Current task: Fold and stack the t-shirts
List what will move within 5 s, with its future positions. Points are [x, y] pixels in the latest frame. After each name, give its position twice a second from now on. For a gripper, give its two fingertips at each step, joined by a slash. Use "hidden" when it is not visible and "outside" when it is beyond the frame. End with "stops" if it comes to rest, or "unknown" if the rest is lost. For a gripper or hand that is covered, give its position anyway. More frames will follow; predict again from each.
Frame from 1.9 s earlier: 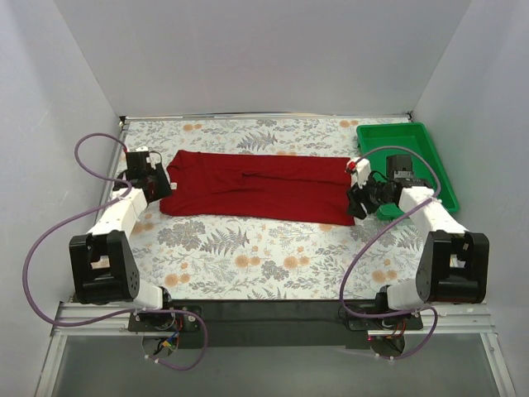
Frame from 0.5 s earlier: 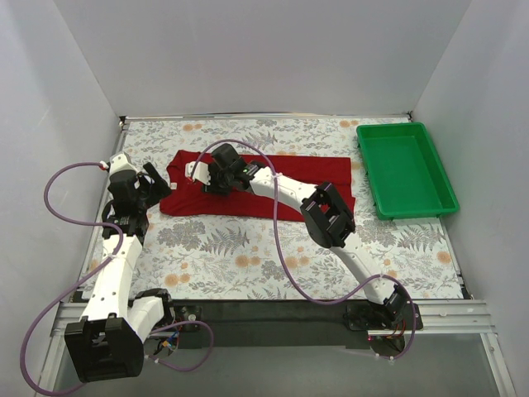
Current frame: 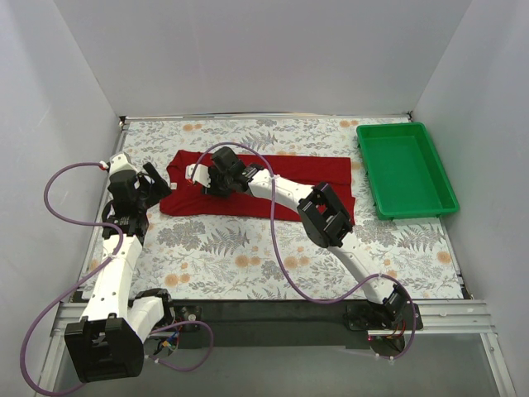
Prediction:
red t-shirt: [257, 187] [257, 187] [257, 187] [257, 187] [257, 187] [257, 187] [257, 187] [251, 185] [245, 183] [241, 181] [241, 181]
robot's left gripper: [143, 194]/[164, 182] [142, 194]/[164, 181] [142, 193]/[164, 181] [143, 193]/[164, 181] [143, 194]/[165, 182] [147, 193]/[168, 181] [171, 220]/[184, 202] [176, 222]/[183, 204] [172, 199]/[173, 197] [156, 168]/[162, 163] [136, 160]/[153, 143]
robot's right gripper: [214, 194]/[215, 182] [211, 198]/[212, 187] [213, 192]/[213, 189] [218, 183]/[219, 181] [237, 154]/[238, 151] [246, 161]/[255, 143] [295, 191]/[303, 172] [317, 196]/[326, 179] [321, 195]/[330, 177] [321, 198]/[330, 182] [311, 199]/[318, 184]

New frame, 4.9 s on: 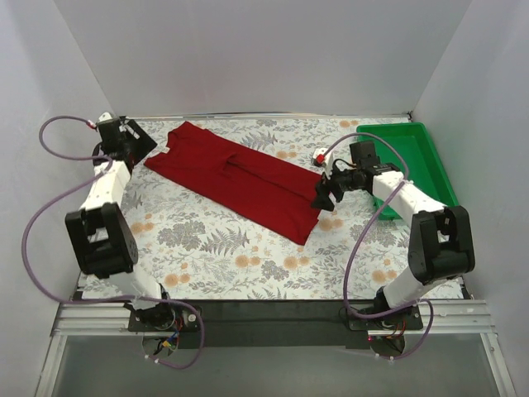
red t-shirt: [241, 181] [241, 181] [241, 181] [256, 191] [267, 200] [267, 200] [267, 200] [266, 201] [262, 206] [257, 210] [256, 211]
robot's left gripper: [137, 158]/[153, 143] [160, 198]/[176, 183] [168, 207]/[183, 192] [190, 210]/[204, 199] [257, 235]/[273, 245] [283, 269]/[296, 290] [298, 267]/[309, 282] [290, 273]/[292, 275] [260, 289]/[264, 292] [256, 273]/[276, 285] [258, 290]/[276, 308]
robot's right gripper: [311, 205]/[317, 189] [311, 175]/[321, 166] [312, 180]/[318, 175] [330, 202]/[331, 201] [345, 212]/[356, 201] [345, 231]/[346, 214] [353, 226]/[356, 209] [353, 227]/[356, 211] [352, 230]/[354, 214] [341, 256]/[335, 234] [331, 278]/[320, 262]

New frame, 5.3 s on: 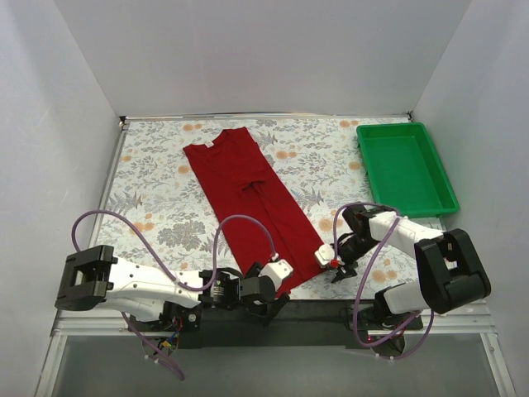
red t-shirt: [256, 211] [256, 211] [256, 211] [256, 211] [255, 211] [254, 211] [252, 208] [247, 196] [244, 188] [242, 186] [240, 185]
robot's left gripper: [260, 292]/[277, 312] [261, 288]/[277, 307] [262, 286]/[277, 303] [261, 290]/[276, 307] [264, 291]/[271, 298] [267, 294]/[270, 296] [268, 293]/[270, 295] [263, 240]/[265, 242] [230, 199]/[233, 200] [221, 194]/[224, 194] [218, 194]/[221, 194]
robot's right gripper: [332, 282]/[322, 267] [330, 276]/[320, 260] [329, 270]/[320, 255] [330, 272]/[321, 258] [329, 270]/[322, 259] [326, 266]/[323, 261] [323, 255]/[322, 253] [296, 206]/[295, 204] [278, 178]/[278, 176] [268, 168]/[268, 166] [265, 164]/[265, 163]

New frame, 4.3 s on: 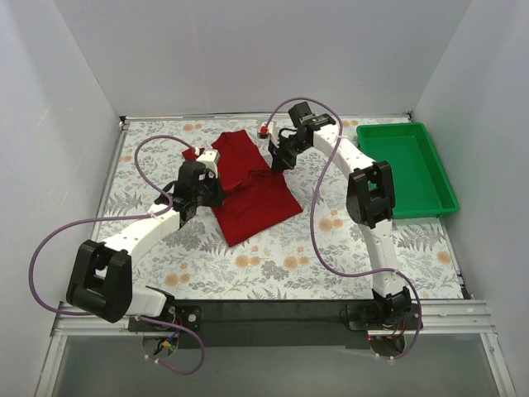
red t-shirt: [242, 186] [241, 185] [240, 184] [239, 184] [239, 184] [239, 184] [239, 184] [239, 184] [247, 196] [263, 214] [266, 210]
robot's left gripper: [223, 194]/[226, 195] [219, 194]/[222, 194] [217, 193]/[220, 193] [205, 184]/[221, 182] [205, 178]/[227, 180] [235, 218]/[250, 236] [230, 223]/[244, 240] [232, 225]/[242, 237] [241, 233]/[243, 236] [265, 279]/[266, 282] [250, 228]/[251, 231]
robot's right gripper: [271, 173]/[272, 171] [265, 167]/[266, 165] [262, 162]/[263, 160] [260, 158]/[266, 150] [282, 182]/[283, 162] [299, 220]/[291, 202] [291, 216]/[284, 201] [291, 213]/[285, 200] [291, 209]/[290, 206] [326, 257]/[325, 255] [296, 198]/[296, 196]

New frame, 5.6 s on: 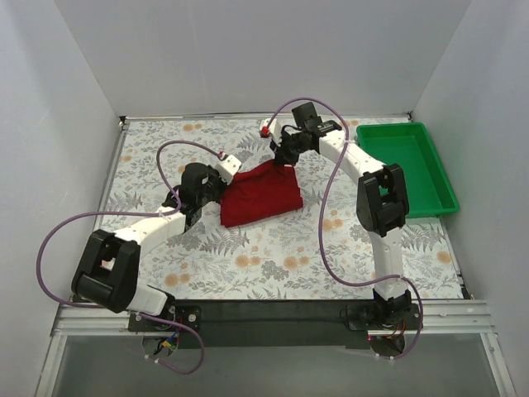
red t-shirt: [260, 194] [259, 183] [260, 176] [260, 174] [260, 171] [260, 171] [260, 171] [260, 171] [260, 171] [247, 170] [212, 167]
robot's left gripper: [225, 180]/[228, 182] [233, 158]/[236, 161] [245, 150]/[247, 152] [239, 147]/[241, 149] [219, 137]/[239, 151] [213, 152]/[236, 155] [219, 186]/[233, 184] [217, 192]/[233, 188] [220, 178]/[237, 173] [231, 174]/[233, 173] [193, 175]/[196, 174]
robot's right gripper: [275, 163]/[276, 162] [283, 156]/[284, 154] [295, 153]/[296, 152] [292, 154]/[293, 153] [288, 146]/[300, 137] [288, 165]/[299, 155] [288, 185]/[298, 179] [302, 172]/[313, 164] [314, 182]/[325, 170] [319, 181]/[330, 170] [320, 182]/[330, 171]

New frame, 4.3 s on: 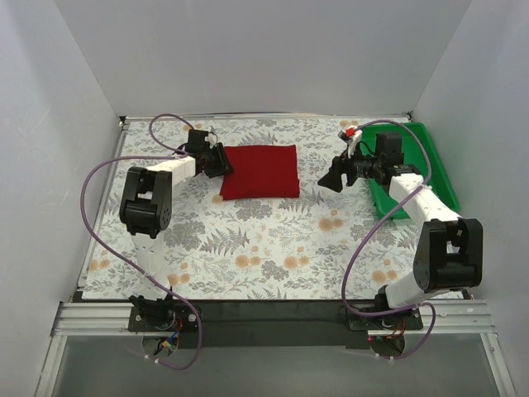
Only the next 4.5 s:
red t-shirt: [260, 171] [226, 168] [192, 165] [164, 163] stops
robot's left gripper: [226, 173]/[234, 170] [220, 175]/[222, 174] [149, 177]/[151, 175] [126, 170]/[139, 161] [134, 161]/[152, 149] [186, 184]/[207, 187] [182, 197]/[207, 198] stops
robot's right gripper: [318, 181]/[328, 170] [320, 181]/[331, 170] [320, 183]/[329, 172] [321, 183]/[331, 172] [333, 182]/[349, 165] [374, 187]/[407, 177] [385, 188]/[421, 187] [387, 190]/[422, 191] stops

